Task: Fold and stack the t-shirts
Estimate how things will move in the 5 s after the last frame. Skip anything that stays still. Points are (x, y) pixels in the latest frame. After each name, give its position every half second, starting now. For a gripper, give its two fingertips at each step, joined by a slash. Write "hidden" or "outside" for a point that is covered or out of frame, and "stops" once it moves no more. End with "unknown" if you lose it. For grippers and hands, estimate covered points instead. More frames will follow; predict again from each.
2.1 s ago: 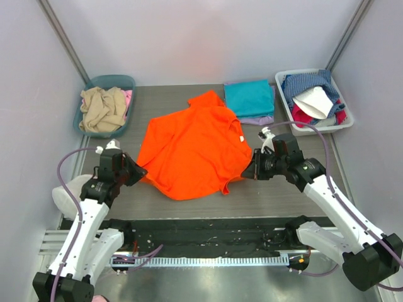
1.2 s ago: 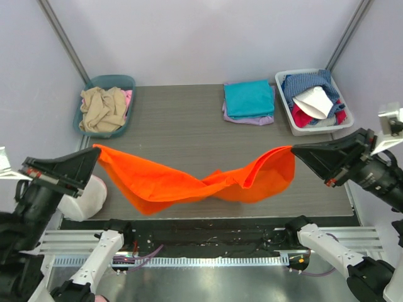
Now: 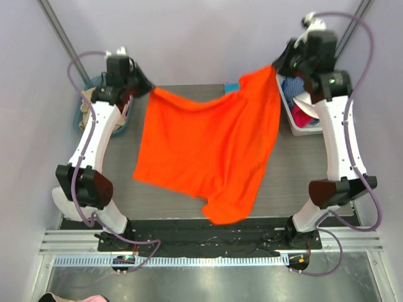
orange t-shirt: (213, 145) (219, 129) (219, 128) (215, 139) (211, 149) (212, 147) (214, 144) stops
robot's left gripper: (154, 86)/(154, 86) (115, 81)/(115, 81) (149, 165)/(149, 165) (139, 169)/(140, 169) (132, 174)/(132, 174) (132, 166)/(132, 166) (139, 145)/(140, 145) (144, 138)/(145, 138) (146, 138)/(146, 138) (146, 136)/(148, 134) (138, 141)/(155, 130)
robot's right gripper: (274, 64)/(274, 64) (332, 62)/(332, 62) (260, 168)/(260, 168) (261, 179)/(261, 179) (264, 189)/(264, 189) (270, 176)/(270, 176) (270, 164)/(270, 164) (270, 155)/(270, 155) (268, 153)/(268, 153) (264, 145)/(264, 145) (262, 144)/(262, 144)

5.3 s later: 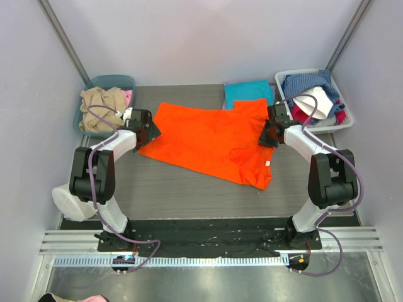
orange t-shirt: (213, 140) (213, 140) (213, 140) (208, 143) (202, 147) stops
robot's left gripper: (139, 146)/(156, 135) (142, 150)/(158, 138) (141, 151)/(157, 139) (136, 158)/(152, 145) (127, 171)/(143, 157) (126, 172)/(141, 158) (125, 173)/(140, 159) (123, 172)/(138, 158) (122, 169)/(138, 154) (138, 158)/(152, 143) (145, 162)/(159, 148)
robot's right gripper: (261, 144)/(261, 144) (259, 140)/(267, 143) (259, 157)/(268, 161) (261, 171)/(270, 175) (261, 184)/(269, 188) (258, 182)/(266, 186) (262, 185)/(262, 185) (266, 183)/(266, 183) stops

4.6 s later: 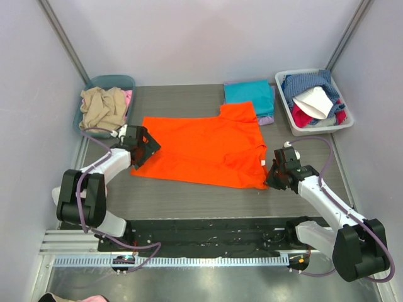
robot's left gripper: (143, 162)/(157, 148) (145, 162)/(159, 148) (144, 161)/(158, 147) (141, 167)/(155, 152) (137, 177)/(153, 163) (137, 177)/(153, 164) (141, 167)/(158, 158) (139, 173)/(155, 166) (141, 174)/(149, 171) (142, 174)/(146, 173) (145, 172)/(145, 172)
robot's right gripper: (266, 183)/(266, 183) (266, 183)/(266, 183) (267, 184)/(268, 185) (266, 167)/(271, 170) (248, 164)/(254, 166) (231, 163)/(236, 164) (229, 158)/(234, 158) stops

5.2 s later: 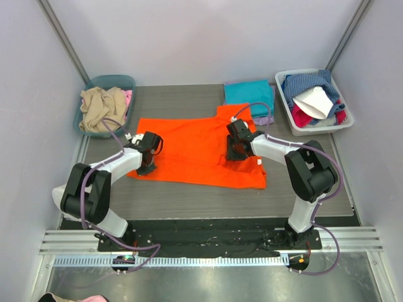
orange t-shirt: (200, 149) (200, 149) (200, 149) (200, 149) (200, 149) (200, 149) (202, 151) (207, 160) (207, 166) (206, 170) (206, 170)
robot's left gripper: (144, 173)/(145, 173) (140, 178)/(140, 177) (137, 184)/(137, 183) (135, 176)/(144, 171) (138, 168)/(146, 163) (153, 176)/(162, 174) (157, 178)/(165, 175) (164, 195)/(173, 193) (158, 200)/(177, 196) (146, 176)/(171, 169) (142, 187)/(166, 180)
robot's right gripper: (228, 159)/(233, 159) (228, 159)/(233, 159) (228, 159)/(233, 159) (228, 159)/(233, 159) (228, 156)/(238, 156) (221, 174)/(232, 172) (226, 178)/(237, 177) (233, 186)/(245, 185) (235, 168)/(250, 168) (245, 113)/(260, 116) (235, 109)/(249, 109)

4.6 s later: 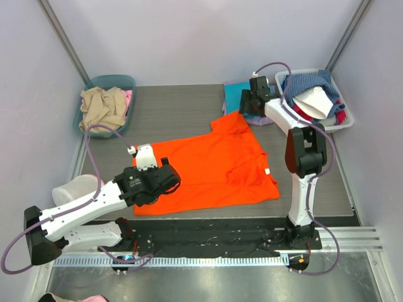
robot's left gripper: (143, 183)/(167, 176) (142, 187)/(166, 180) (141, 189)/(164, 182) (141, 190)/(164, 182) (141, 190)/(164, 182) (141, 191)/(164, 183) (134, 180)/(157, 170) (130, 161)/(144, 154) (128, 149)/(139, 143) (132, 148)/(142, 143) (129, 150)/(139, 145)
robot's right gripper: (241, 112)/(255, 114) (234, 111)/(246, 111) (232, 117)/(242, 117) (233, 117)/(241, 117) (233, 115)/(240, 115) (234, 113)/(239, 113) (236, 113)/(236, 113) stops

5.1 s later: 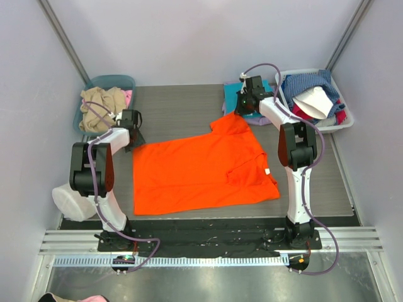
orange t-shirt: (206, 170) (206, 170) (206, 168) (207, 165) (207, 168) (208, 170) (208, 170) (209, 172) (209, 174) (210, 176) (211, 178)
folded teal t-shirt: (249, 99) (249, 99) (249, 99) (251, 107) (252, 112) stops
robot's left gripper: (130, 149)/(139, 145) (135, 148)/(136, 147) (136, 148)/(136, 147) (137, 137)/(138, 137) (138, 144)/(139, 144) (139, 146)/(139, 146) (139, 146)/(139, 146) (138, 152)/(138, 152) (136, 161)/(137, 161) (137, 168)/(137, 168) (137, 172)/(137, 172)
robot's right gripper: (235, 113)/(235, 113) (236, 113)/(236, 113) (239, 111)/(239, 111) (253, 108)/(253, 108) (257, 129)/(257, 129) (256, 131)/(257, 131) (256, 132)/(256, 132) (259, 136)/(259, 136) (264, 150)/(264, 150) (266, 154)/(266, 154) (266, 162)/(266, 162)

